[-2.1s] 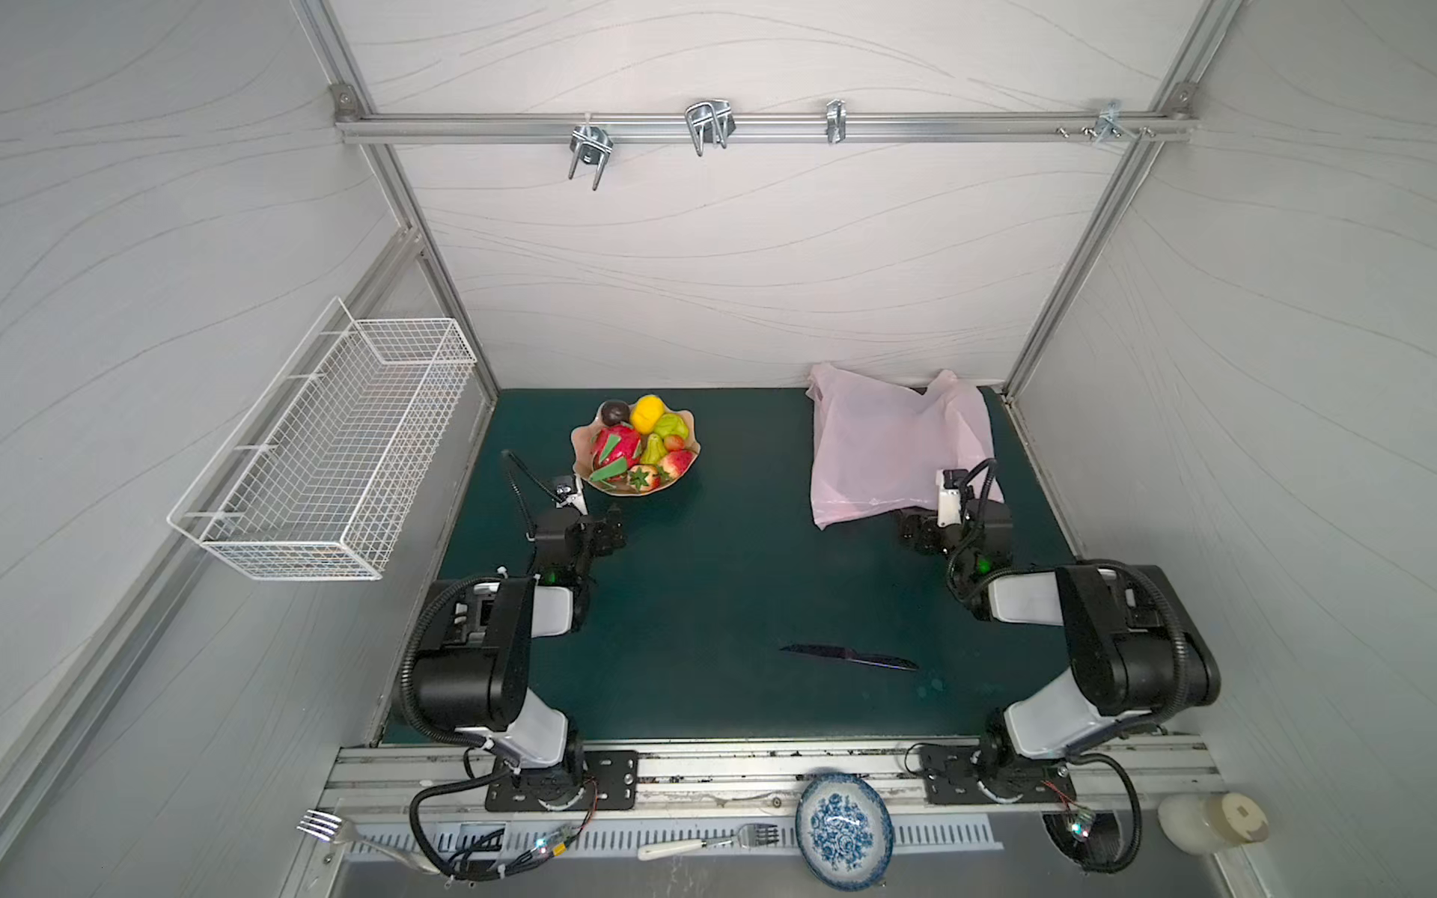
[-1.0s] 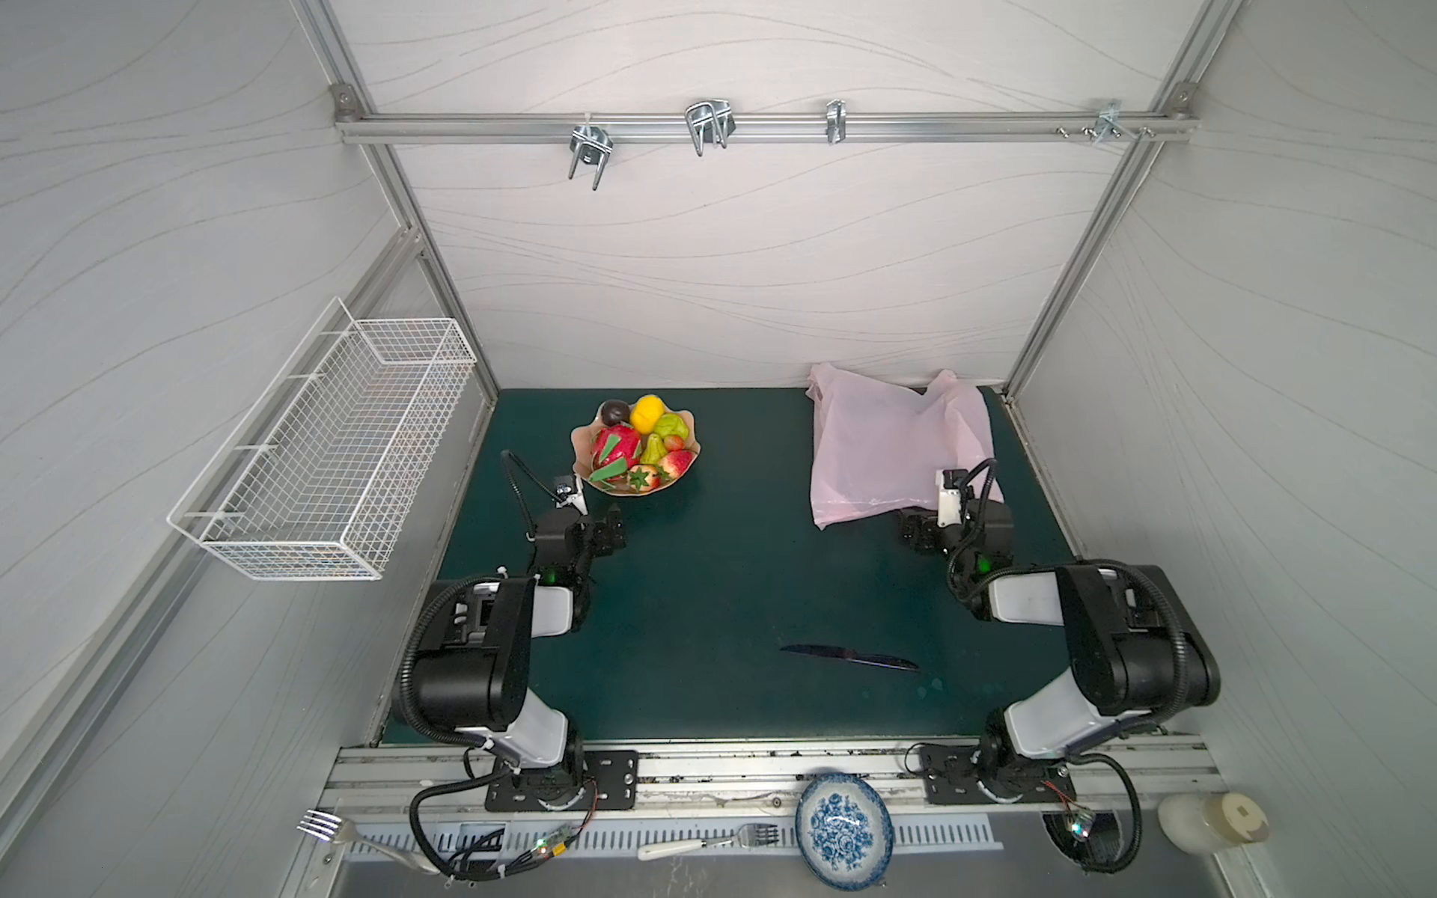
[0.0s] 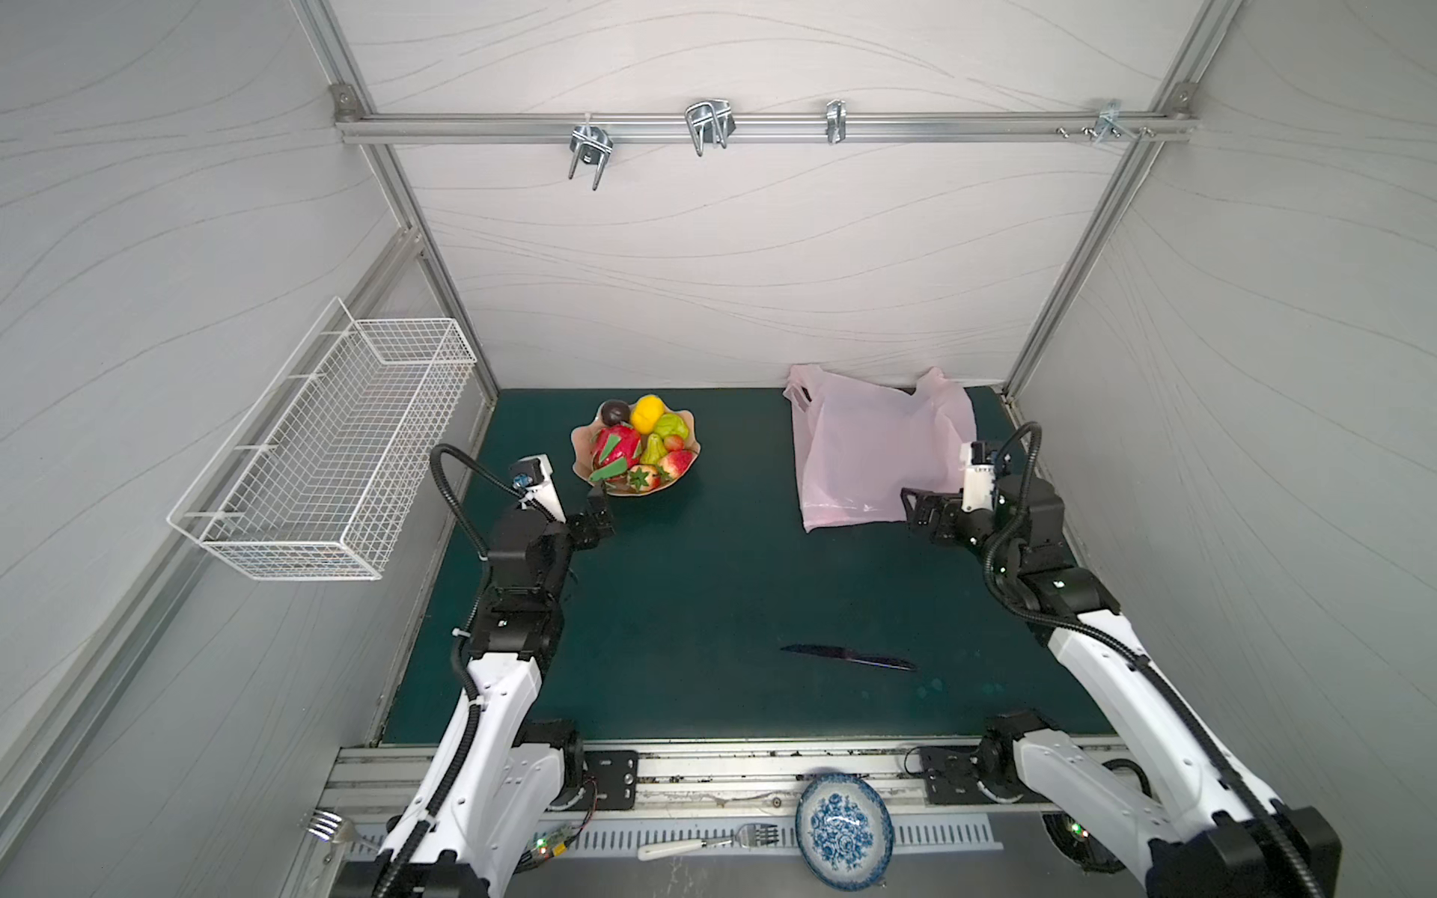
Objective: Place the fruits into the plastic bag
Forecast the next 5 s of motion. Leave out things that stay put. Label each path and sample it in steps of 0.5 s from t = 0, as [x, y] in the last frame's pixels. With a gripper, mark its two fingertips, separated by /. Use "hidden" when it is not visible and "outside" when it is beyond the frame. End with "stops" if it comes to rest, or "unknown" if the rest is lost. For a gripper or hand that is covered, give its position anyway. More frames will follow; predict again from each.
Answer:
pink plastic bag: [880, 449] [889, 456] [889, 456] [889, 459] [877, 470] [846, 482] [842, 494] stops
robot's left gripper: [543, 491]/[602, 481] [703, 470]/[760, 481] [799, 458]/[849, 465] [813, 473]/[849, 473] [809, 503]/[810, 503] [787, 533]/[788, 532] [826, 544]/[852, 511] [713, 479]/[760, 448] [700, 452]/[753, 456] [707, 443]/[752, 453] [727, 496]/[753, 499]
robot's right gripper: [903, 492]/[957, 492] [929, 478]/[973, 504] [909, 532]/[948, 563] [896, 561]/[929, 601] [899, 541]/[926, 586] [904, 500]/[931, 543] [956, 451]/[992, 491] [913, 506]/[949, 543] [836, 591]/[884, 616] [798, 595]/[846, 623] [826, 575]/[873, 610]

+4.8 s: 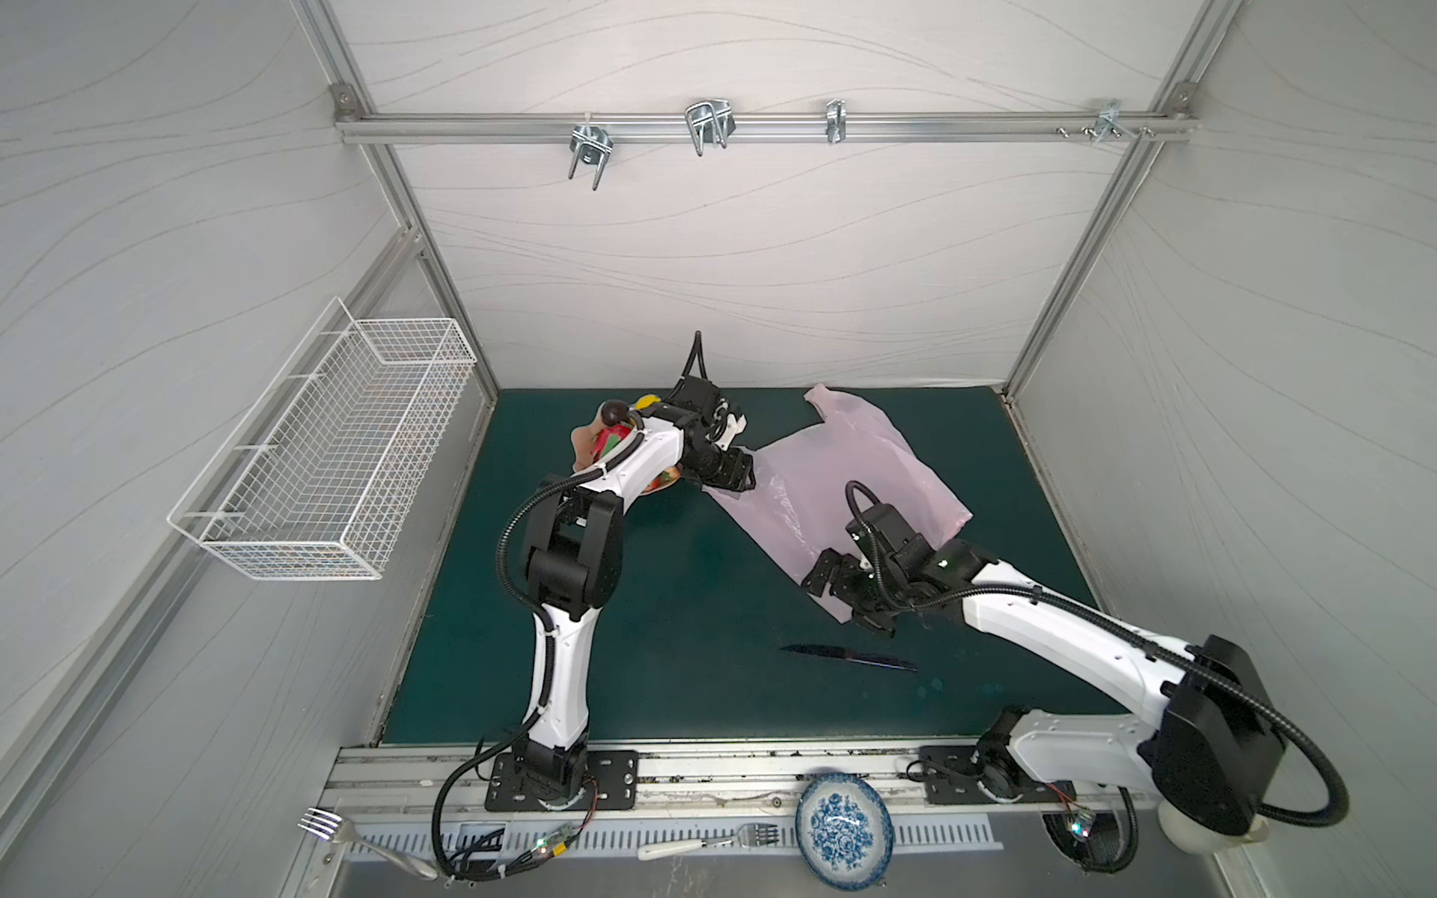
pink plastic bag: [842, 498] [853, 496] [869, 485] [866, 485] [862, 485] [862, 485] [862, 485] [862, 485] [861, 488] [880, 506] [901, 530]
robot's left gripper: [723, 481]/[754, 486] [740, 514]/[764, 517] [803, 575]/[826, 585] [837, 567]/[866, 584] [712, 475]/[763, 488] [733, 475]/[773, 494] [740, 512]/[775, 528] [729, 456]/[773, 474] [743, 481]/[779, 498] [785, 557]/[818, 578] [780, 551]/[817, 575]
robot's right gripper: [805, 585]/[852, 616] [858, 573]/[905, 609] [904, 559]/[952, 596] [918, 498]/[967, 534] [879, 508]/[931, 533] [885, 553]/[941, 575] [887, 545]/[943, 566] [900, 551]/[956, 571] [895, 564]/[954, 582] [890, 543]/[950, 560] [827, 510]/[887, 514]

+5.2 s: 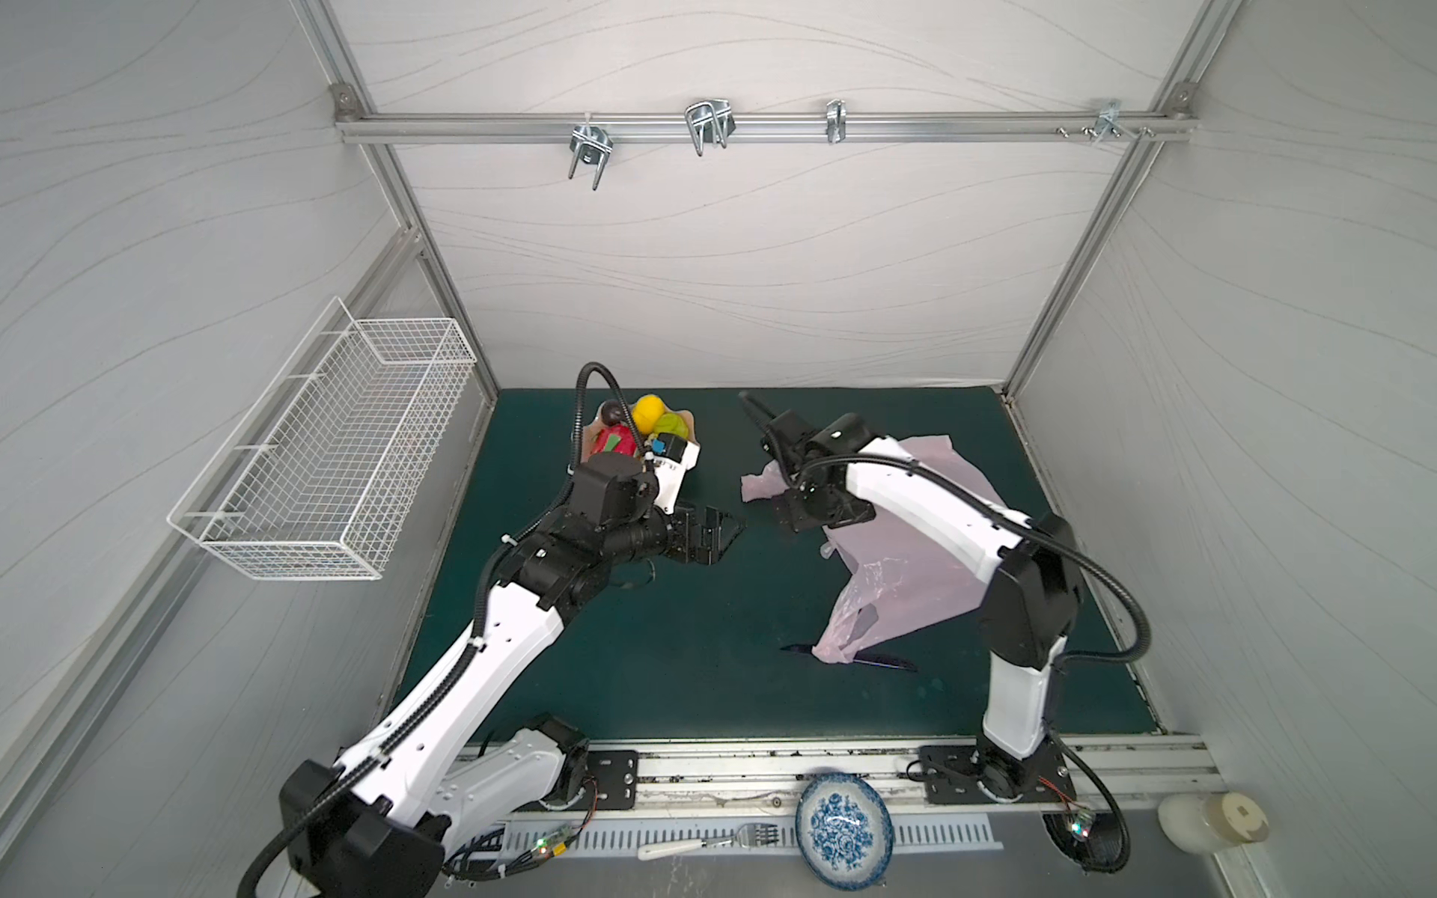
pink plastic bag: [903, 539] [903, 539] [903, 539] [888, 526] [875, 512] [864, 497] stops
robot's left gripper: [698, 509]/[745, 522] [670, 517]/[722, 521] [640, 508]/[697, 508] [635, 459]/[691, 452] [627, 469]/[677, 454] [612, 509]/[661, 485] [593, 531]/[628, 497] [601, 490]/[631, 460] [586, 445]/[626, 426] [586, 440]/[634, 432] [593, 447]/[639, 441]
robot's right gripper: [792, 531]/[848, 516] [824, 548]/[867, 514] [853, 528]/[856, 526] [847, 462]/[849, 462] [867, 439]/[869, 440] [860, 437]/[861, 438] stops

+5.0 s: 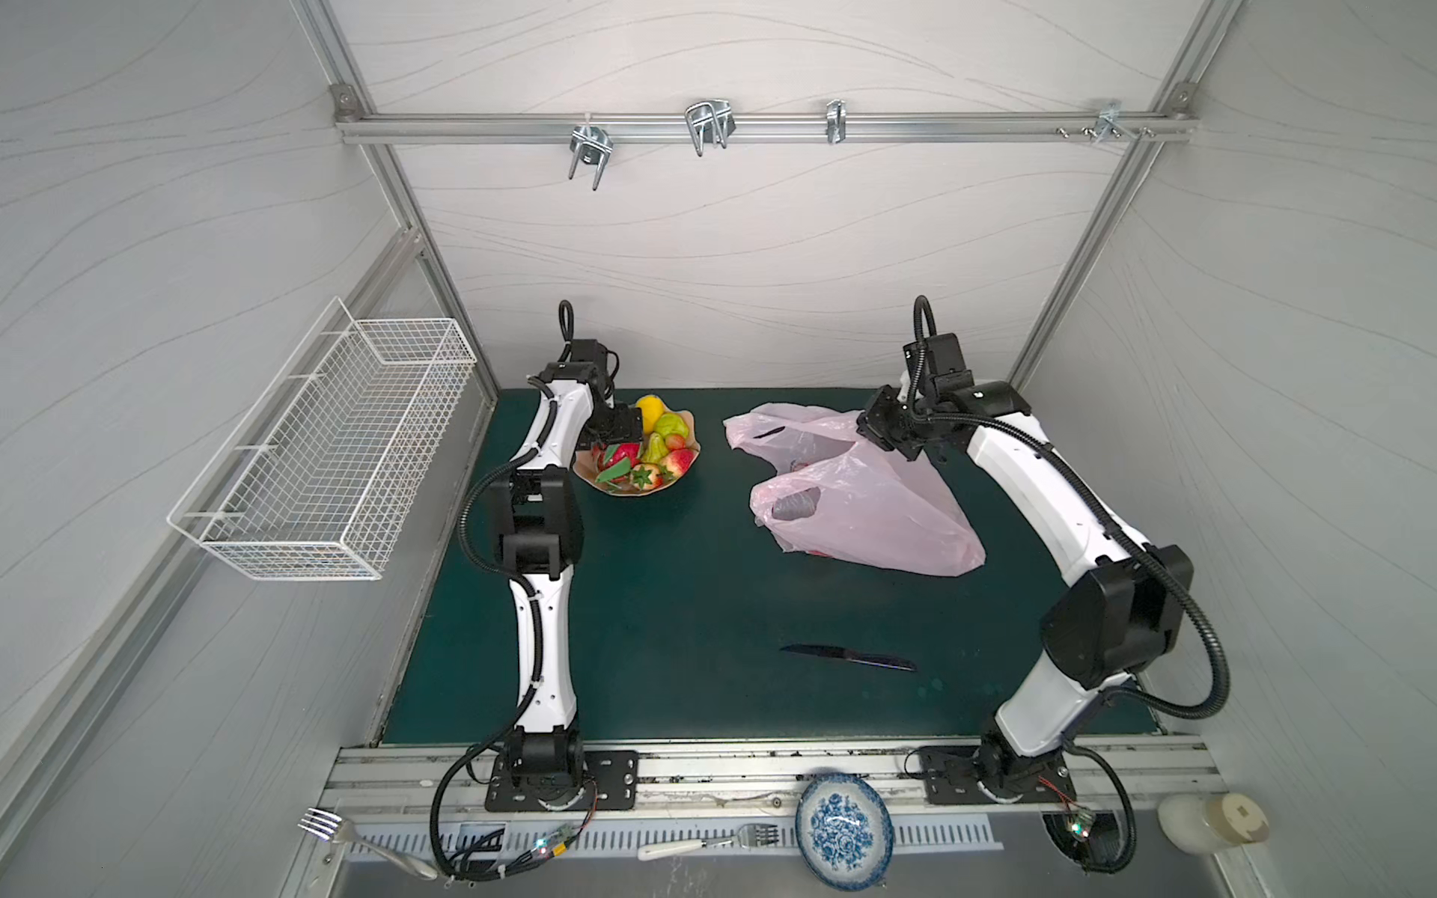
red dragon fruit: [620, 456] [624, 453] [624, 455] [624, 456] [624, 456] [621, 446] [629, 430] [672, 452] [723, 483] [775, 514] [792, 522]
red-yellow apple: [678, 460] [680, 460] [685, 463] [691, 467] [701, 485] [701, 483] [701, 483] hidden hidden hidden hidden
robot's left gripper: [592, 446]/[639, 440] [598, 446]/[642, 439] [599, 454]/[644, 444] [602, 457]/[643, 443] [600, 457]/[640, 443] [594, 451]/[635, 435] [594, 416]/[638, 400] [691, 431]/[741, 434] [744, 453]/[791, 475] [760, 485]/[802, 509] [784, 504]/[823, 529]

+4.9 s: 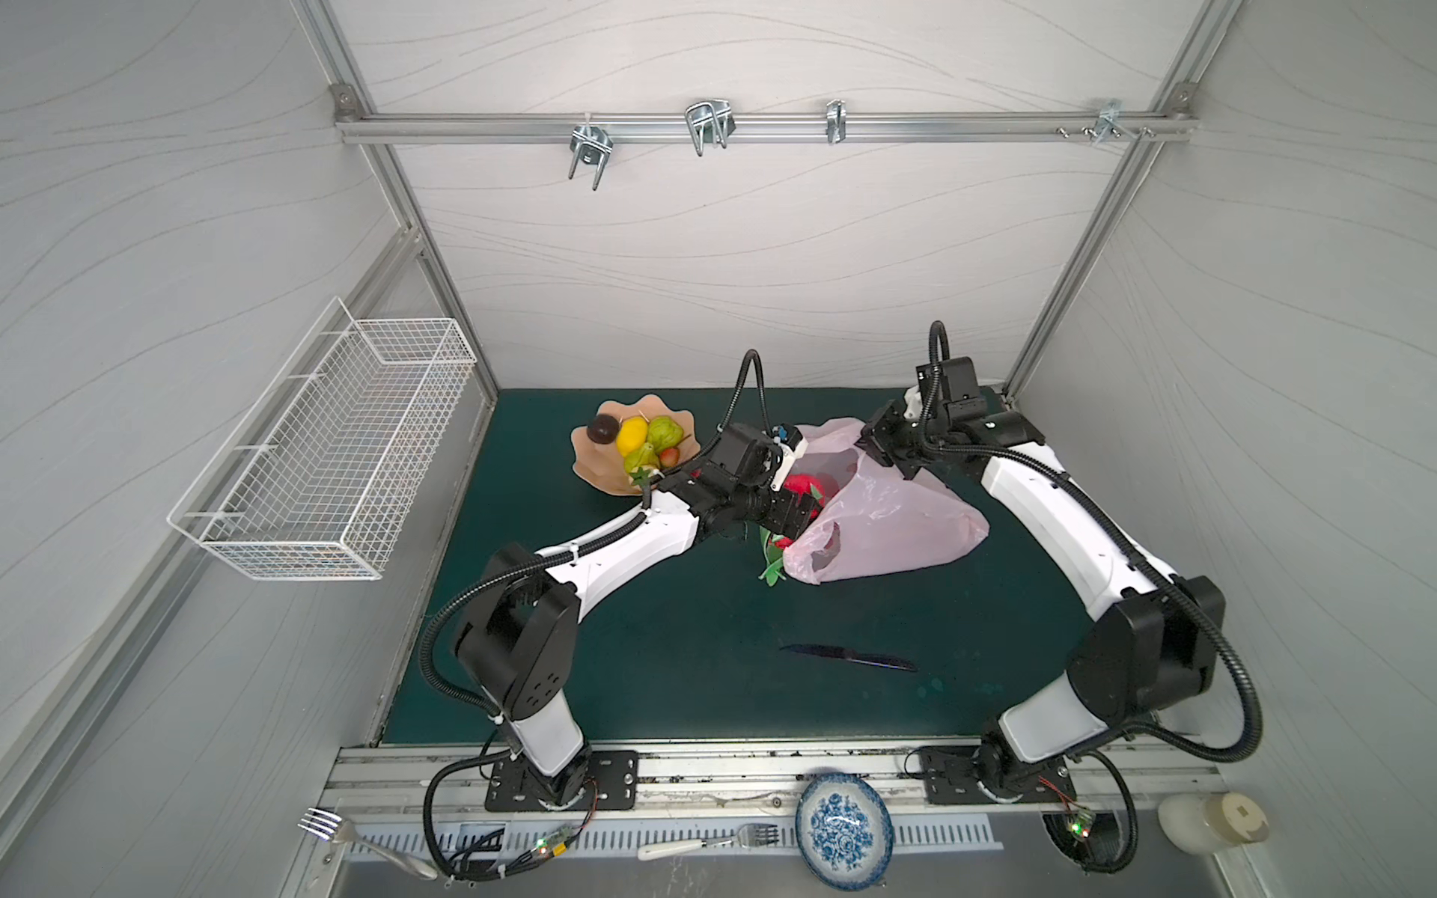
pink plastic bag: [876, 505] [871, 503] [868, 515] [862, 519] [862, 522] [863, 516] [867, 514] [869, 512] [862, 510] [827, 503] [826, 488]
red dragon fruit: [793, 514] [790, 546] [812, 524] [814, 529] [820, 540] [826, 534] [838, 534] [839, 534] [841, 536] [832, 541] [814, 524]
robot's left gripper: [781, 493]/[822, 515] [783, 524]/[820, 552] [807, 501]/[843, 525] [814, 498]/[854, 503] [820, 530]/[861, 528] [824, 525]/[868, 517] [839, 517]/[884, 503] [802, 521]/[850, 507] [764, 531]/[815, 521] [723, 526]/[768, 519] [730, 494]/[771, 489]

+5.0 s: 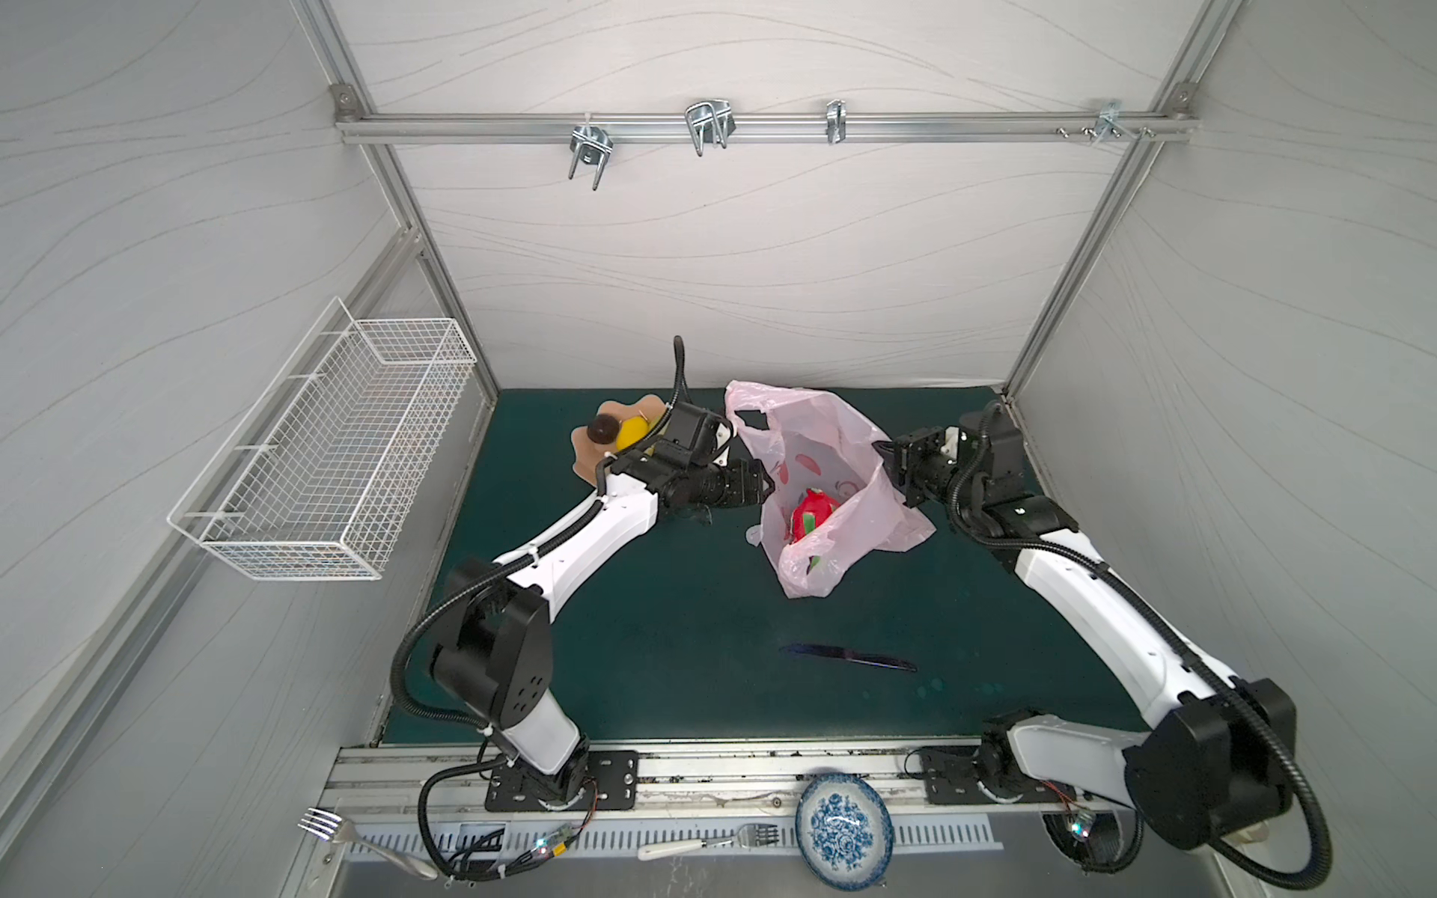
robot's left gripper: [732, 492]/[773, 487] [763, 469]/[778, 468] [773, 429]/[774, 429] [738, 449]/[770, 445] [704, 496]/[739, 489] [677, 495]/[708, 473] [684, 499]/[711, 473] [689, 498]/[713, 470] [698, 495]/[714, 475] [688, 506]/[705, 488] [697, 494]/[720, 483]
robot's right gripper: [875, 444]/[875, 445] [878, 444]/[878, 445] [892, 440]/[892, 441] [903, 451]/[903, 452] stops

